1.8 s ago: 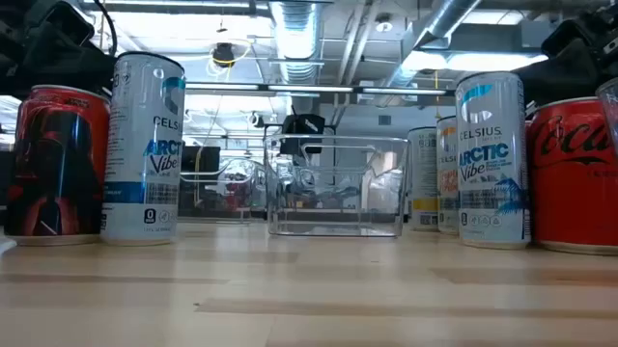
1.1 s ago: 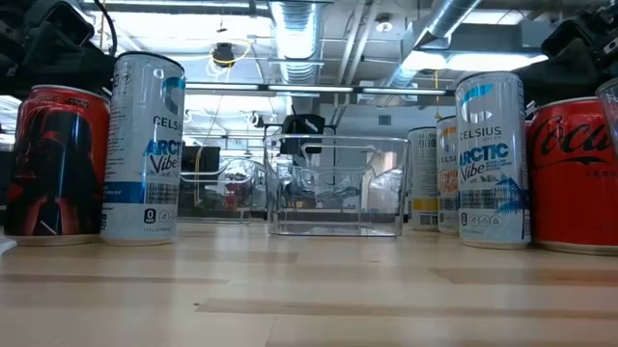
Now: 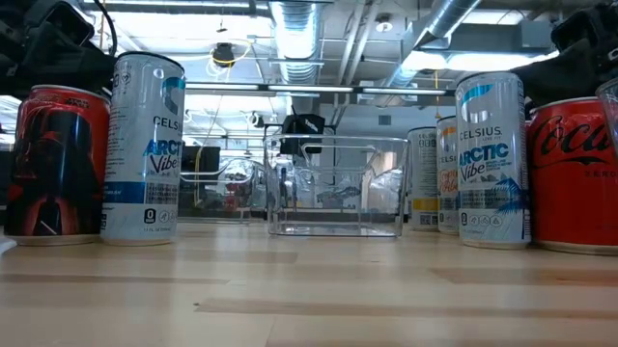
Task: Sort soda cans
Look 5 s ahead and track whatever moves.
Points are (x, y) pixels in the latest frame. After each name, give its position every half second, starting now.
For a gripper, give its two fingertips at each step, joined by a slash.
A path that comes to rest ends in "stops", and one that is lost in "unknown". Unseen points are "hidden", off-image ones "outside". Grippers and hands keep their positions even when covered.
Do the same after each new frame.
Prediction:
robot's left gripper: (119, 80)/(119, 80) (136, 13)/(136, 13) (148, 24)/(148, 24) (168, 43)/(163, 32) (207, 18)/outside (226, 38)/(221, 21) outside (189, 49)/(162, 11) (181, 80)/(143, 34) (183, 111)/(151, 73) (179, 104)/(159, 78)
robot's right gripper: (506, 64)/(503, 66) outside outside (490, 16)/(490, 18) (481, 33)/(486, 42) (466, 39)/(468, 55) (474, 31)/(468, 59) (474, 29)/(468, 58) (466, 39)/(465, 62) (471, 43)/(467, 68) (471, 43)/(468, 69)

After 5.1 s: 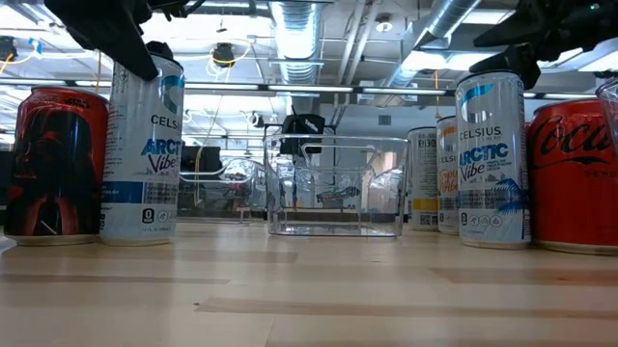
white and blue Celsius Arctic Vibe can: (142, 149) (216, 65) (285, 92) (314, 130) (310, 165) (306, 176) stops
robot's left gripper: (185, 100)/(167, 75) (240, 32)/(236, 9) (295, 72)/(302, 59) (324, 111)/(334, 103) (312, 136)/(324, 129) (310, 142)/(326, 134) (308, 119)/(323, 110) (252, 68)/(266, 56) (194, 43)/(207, 21) outside outside
robot's right gripper: (471, 43)/(468, 69) (471, 49)/(469, 75) (480, 69)/(478, 93) (489, 68)/(483, 93) (491, 71)/(484, 96) (490, 71)/(484, 96) (487, 73)/(483, 97) (483, 69)/(480, 93) (480, 63)/(478, 88) stops

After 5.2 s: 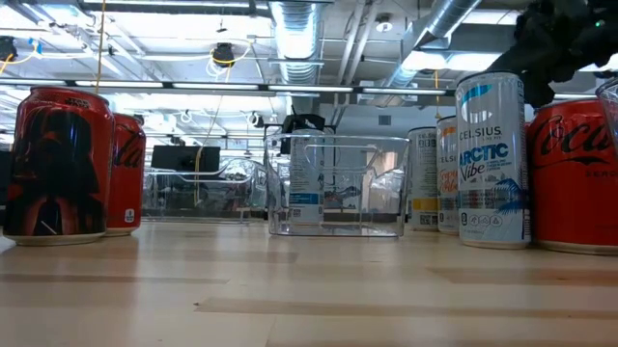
white and blue Celsius Arctic Vibe can: hidden hidden hidden hidden hidden (31, 67) (120, 46) (236, 52) (292, 97) (301, 145) (298, 166)
red Darth Vader Coca-Cola can: (59, 166) (59, 166) (59, 166) (59, 166) (63, 166) (78, 166) (91, 167) stops
red Coca-Cola Zero can: (112, 174) (112, 174) (112, 174) (112, 174) (113, 174) (122, 175) (135, 176) stops
robot's left gripper: outside outside outside outside outside (37, 41)/(51, 19) (117, 13)/outside (246, 30)/(253, 14) (298, 73)/(301, 66) (297, 115)/(297, 114) (294, 130)/(298, 129)
robot's right gripper: (477, 79)/(477, 104) (473, 97)/(474, 122) (472, 97)/(474, 121) (472, 96)/(474, 121) (471, 92)/(472, 118) (474, 98)/(475, 123) (473, 98)/(474, 122) (473, 98)/(474, 122) (477, 107)/(479, 130) (478, 109)/(479, 131) (480, 112)/(482, 134)

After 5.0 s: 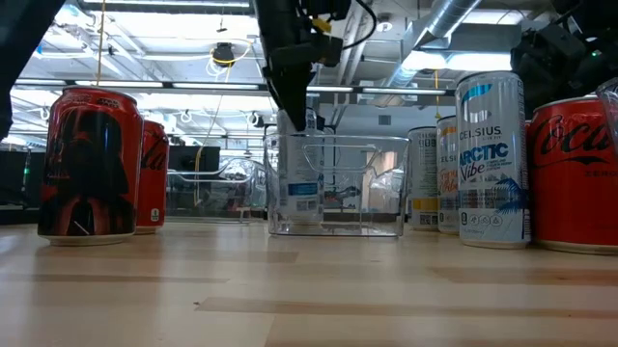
robot's left gripper: (294, 130)/(298, 129) (298, 131)/(303, 128) (273, 103)/(279, 97) (201, 25)/(208, 5) outside outside outside stops
robot's right gripper: (480, 112)/(482, 134) (480, 112)/(482, 134) (480, 113)/(482, 134) (485, 103)/(480, 126) (489, 85)/(479, 113) (483, 87)/(477, 114) stops

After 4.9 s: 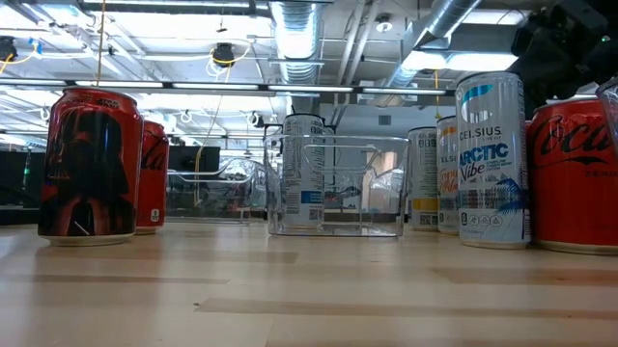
white and blue Celsius Arctic Vibe can: hidden hidden hidden hidden hidden hidden hidden hidden hidden (35, 17) (154, 23)
white Celsius can with yellow stripe: hidden hidden hidden hidden hidden hidden hidden hidden hidden (137, 197) (170, 205)
white and orange Celsius Tropical Vibe can: (458, 175) (458, 175) (458, 175) (451, 175) (445, 175) stops
robot's right gripper: (483, 88)/(478, 116) (484, 88)/(478, 115) (484, 91)/(478, 118) (477, 110)/(473, 133) (470, 97)/(466, 122) (470, 97)/(466, 122) (469, 94)/(465, 120) (471, 86)/(466, 114) (499, 58)/(484, 93) stops

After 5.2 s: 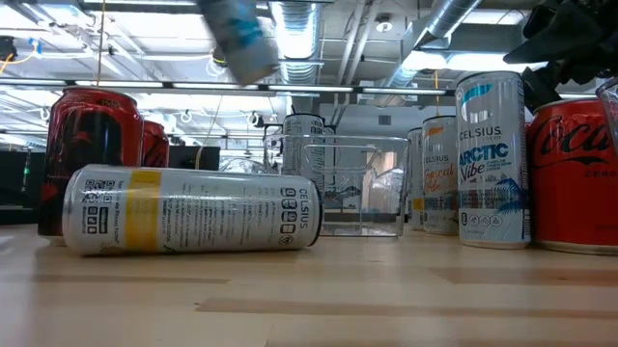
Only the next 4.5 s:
white and blue Celsius Arctic Vibe can: (233, 27) (304, 58) (335, 118) (347, 147) (353, 172) (352, 194) (353, 206) stops
robot's left gripper: outside (290, 31)/(303, 15) (316, 102)/(326, 92) (330, 110)/(337, 102) (325, 119)/(330, 113) (322, 80)/(330, 71) (301, 50)/(309, 40) (224, 57)/(223, 45) (241, 132)/(245, 127) (279, 130)/(282, 130)
robot's right gripper: (502, 61)/(487, 96) (504, 67)/(490, 101) (489, 80)/(481, 111) (481, 87)/(476, 115) (481, 88)/(476, 116) (467, 37)/(459, 67) (420, 46)/(418, 69) (409, 51)/(403, 76) (413, 36)/(404, 66) (423, 55)/(415, 82)

